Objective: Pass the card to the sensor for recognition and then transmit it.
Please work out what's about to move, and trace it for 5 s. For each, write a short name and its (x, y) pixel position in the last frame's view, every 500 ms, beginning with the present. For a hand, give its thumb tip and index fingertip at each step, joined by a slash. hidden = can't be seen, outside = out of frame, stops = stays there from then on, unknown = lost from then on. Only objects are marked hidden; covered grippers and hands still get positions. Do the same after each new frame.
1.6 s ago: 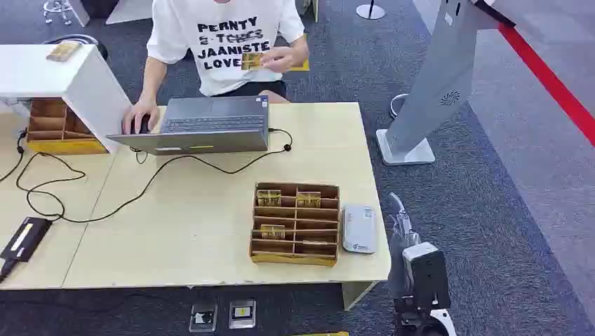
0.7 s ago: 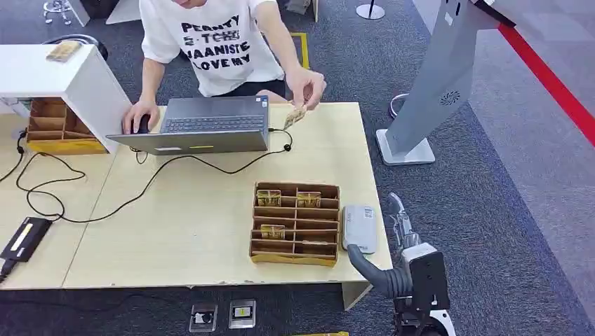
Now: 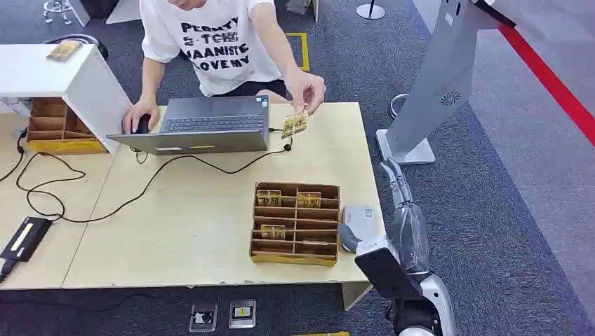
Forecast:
yellow printed card: (295, 125) (294, 140) (293, 155) (284, 155) (271, 161) (269, 162) (267, 164) (267, 164) (278, 157) (317, 150) (365, 162)
robot hand: (341, 226)/(382, 163) (329, 202)/(356, 137) (316, 177)/(330, 111) (290, 175)/(289, 111) (267, 184)/(258, 122) (263, 176)/(255, 149) (260, 172)/(252, 167) (263, 169)/(254, 166) (277, 160)/(269, 155) (317, 153)/(312, 144) (363, 165)/(361, 155)
human hand on the right: (299, 111)/(309, 113) (300, 126)/(309, 129) (301, 140)/(310, 145) (296, 139)/(306, 143) (287, 141)/(299, 144) (285, 146)/(298, 149) (286, 136)/(297, 142) (296, 121)/(305, 128) (309, 128)/(323, 133) (309, 129)/(323, 133) (310, 133)/(324, 134)

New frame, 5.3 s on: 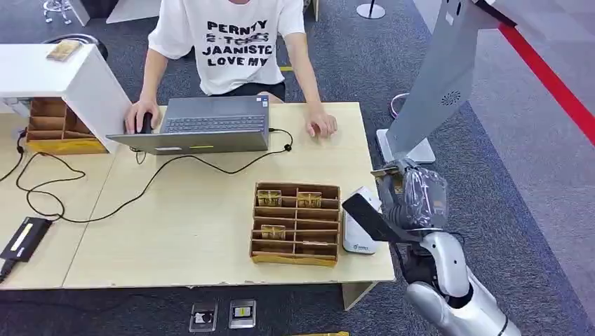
yellow printed card: (388, 175) (401, 192) (389, 200) (377, 207) (369, 213) (377, 217) (381, 219) (378, 219) (375, 218) (372, 217) (369, 217)
robot hand: (386, 180)/(383, 170) (402, 194)/(398, 185) (389, 201)/(386, 191) (377, 208)/(374, 198) (369, 213)/(366, 204) (377, 217)/(374, 207) (381, 220)/(376, 211) (379, 220)/(374, 210) (376, 219)/(372, 209) (373, 218)/(369, 208) (369, 218)/(365, 207)

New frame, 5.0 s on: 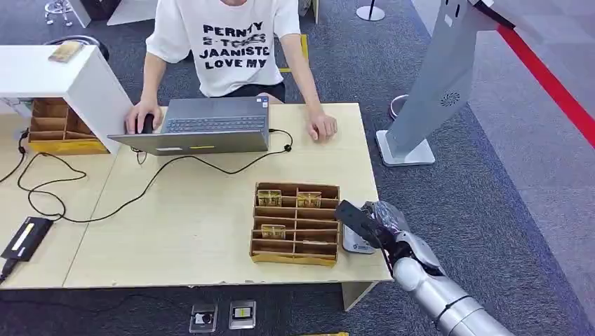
yellow printed card: (369, 217) (369, 217) (364, 205) (344, 188) (324, 170) (301, 152) (285, 143) (311, 115) hidden (311, 121) (316, 121)
robot hand: (369, 218)/(365, 207) (369, 218)/(365, 207) (365, 206)/(363, 196) (346, 188)/(342, 178) (326, 170)/(321, 159) (304, 152)/(297, 142) (284, 153)/(276, 126) (283, 165)/(279, 110) (298, 178)/(301, 110) (314, 204)/(338, 139) (325, 219)/(362, 157)
human hand on the right: (314, 138)/(323, 139) (315, 139)/(323, 140) (315, 138)/(330, 137) (312, 137)/(326, 140) (308, 136)/(321, 142) (299, 135)/(308, 150) (287, 138)/(290, 153) (310, 116)/(317, 121) (319, 110)/(329, 115) (312, 115)/(321, 123) (312, 115)/(320, 121)

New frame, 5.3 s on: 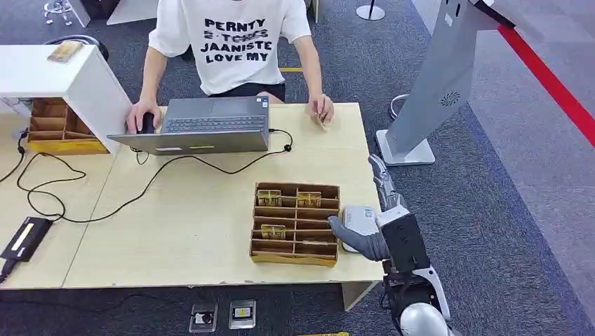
yellow printed card: (321, 121) (323, 121) (324, 121) (322, 121) (320, 123) (321, 122) (318, 117) (296, 97) (273, 77) (264, 50) (279, 30)
robot hand: (332, 220)/(370, 159) (333, 219)/(372, 158) (333, 219)/(372, 158) (335, 229)/(368, 168) (337, 242)/(362, 182) (332, 246)/(358, 185) (327, 250)/(352, 189) (322, 254)/(338, 197) (317, 259)/(323, 204) (316, 263)/(317, 211) (321, 265)/(322, 216)
human hand on the left: (155, 127)/(139, 130) (155, 127)/(140, 132) (155, 127)/(141, 133) (154, 128)/(142, 133) (152, 128)/(142, 132) (153, 127)/(141, 131) (162, 122)/(148, 126) (198, 99)/(189, 104) (235, 77)/(230, 83) (258, 50)/(257, 56) (268, 31)/(271, 36)
human hand on the right: (313, 117)/(322, 119) (311, 115)/(322, 121) (311, 115)/(320, 121) (311, 116)/(320, 121) (313, 117)/(321, 122) (314, 119)/(322, 123) (311, 116)/(319, 120) (291, 95)/(298, 99) (271, 74)/(276, 78) (265, 46)/(269, 49) (277, 26)/(284, 30)

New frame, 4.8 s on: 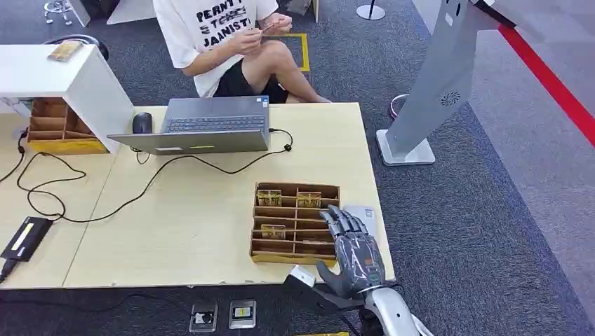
yellow printed card: (271, 27) (290, 38) (304, 59) (316, 65) (315, 68) (315, 66) (315, 63) (314, 62) (311, 65) (309, 67) (310, 69)
yellow printed card: (315, 246) (315, 246) (315, 246) (315, 246) (315, 246) (316, 246) (317, 245) (325, 240) (341, 226) (358, 213) (373, 205)
robot hand: (320, 265)/(322, 213) (322, 265)/(321, 220) (317, 260)/(314, 225) (312, 256)/(309, 220) (311, 254)/(308, 224) (313, 251)/(311, 229) (317, 249)/(315, 235) (325, 242)/(324, 233) (342, 229)/(341, 220) (358, 216)/(358, 207) (373, 208)/(374, 199)
human hand on the left: (259, 32)/(261, 36) (281, 35)/(285, 41) (304, 60)/(307, 65) (315, 68)/(319, 72) (314, 69)/(318, 74) (313, 67)/(317, 72) (311, 65)/(315, 69) (310, 64)/(314, 69) (308, 65)/(315, 72) (306, 67)/(315, 76) (302, 61)/(311, 69)
human hand on the right: (272, 23)/(278, 26) (284, 33)/(293, 38) (298, 53)/(305, 56) (313, 60)/(320, 61) (311, 63)/(317, 64) (310, 62)/(317, 62) (309, 60)/(317, 60) (308, 59)/(316, 59) (306, 59)/(313, 61) (304, 60)/(311, 62) (306, 63)/(314, 66)

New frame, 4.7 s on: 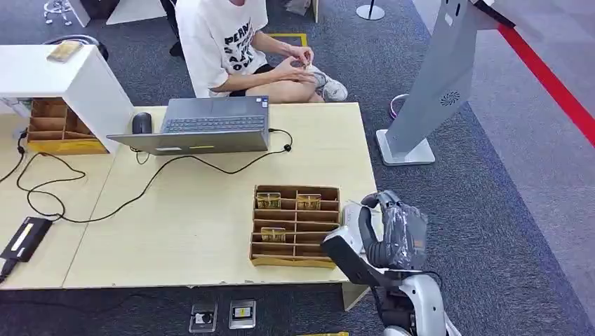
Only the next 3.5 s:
yellow printed card: (308, 68) (312, 70) (315, 73) (311, 112) (307, 134) hidden hidden hidden
yellow printed card: (364, 208) (379, 203) (394, 198) (395, 187) (353, 151) (302, 110) (284, 102) (275, 114)
robot hand: (364, 211)/(365, 201) (379, 206)/(380, 198) (393, 201)/(394, 194) (394, 193)/(395, 184) (355, 158)/(354, 147) (305, 115)/(303, 105) (284, 106)/(280, 96) (281, 127)/(274, 91)
human hand on the left: (305, 68)/(315, 77) (299, 56)/(308, 64) (294, 45)/(301, 52) (231, 59)/(233, 67) (176, 93)/(165, 104) (156, 110)/(138, 120) (151, 118)/(133, 125) (153, 123)/(137, 128)
human hand on the right: (303, 60)/(310, 63) (308, 64)/(316, 68) (312, 68)/(323, 72) (305, 87)/(314, 91) (303, 98)/(298, 111) (292, 83)/(284, 109) (282, 87)/(282, 107) (279, 105)/(287, 114)

